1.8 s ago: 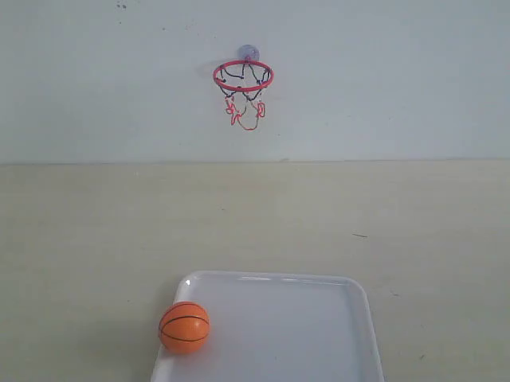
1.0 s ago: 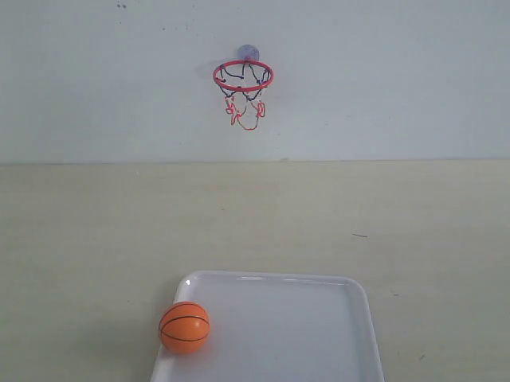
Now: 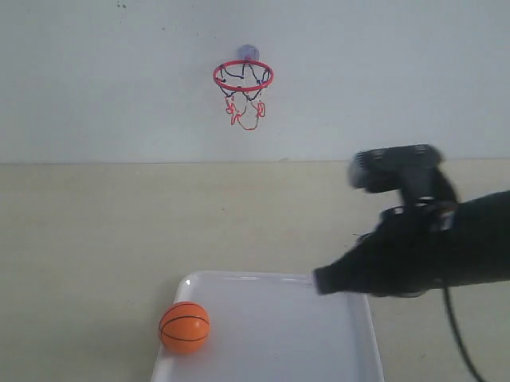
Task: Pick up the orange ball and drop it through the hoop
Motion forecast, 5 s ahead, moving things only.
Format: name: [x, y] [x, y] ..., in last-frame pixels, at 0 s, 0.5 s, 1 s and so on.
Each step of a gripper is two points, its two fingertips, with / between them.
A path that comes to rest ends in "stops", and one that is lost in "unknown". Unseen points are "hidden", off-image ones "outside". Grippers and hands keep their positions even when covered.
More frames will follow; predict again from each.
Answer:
small orange basketball: [184, 327] [184, 327] [184, 327] [184, 327] [184, 327] [183, 328] [268, 253] [375, 158] [300, 77] [266, 47] [253, 47]
robot's right gripper: [365, 266]/[365, 266] [138, 344]/[194, 305] [150, 337]/[215, 296] [148, 340]/[213, 303] [152, 339]/[209, 309] [151, 339]/[207, 313] [207, 281]/[245, 251] [363, 159]/[405, 151] [283, 64]/[306, 74] [257, 39]/[280, 34] [239, 46]/[263, 38]

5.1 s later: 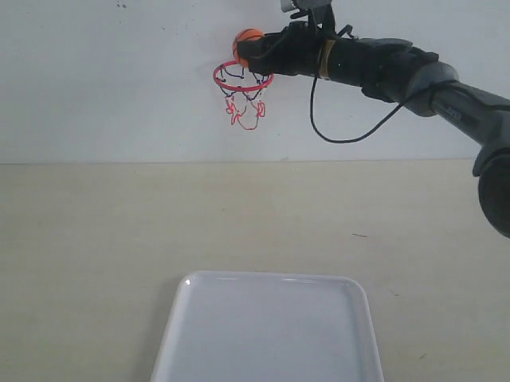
small orange basketball: [250, 48] [249, 66] [248, 85] [196, 135] [112, 206] [61, 248] hidden hidden hidden hidden hidden
robot's right gripper: [240, 48]/[263, 41] [242, 55]/[265, 48] [245, 49]/[271, 44] [240, 49]/[267, 45] [297, 38]/[297, 38] [369, 54]/[369, 54] [385, 128]/[385, 128] outside outside outside outside

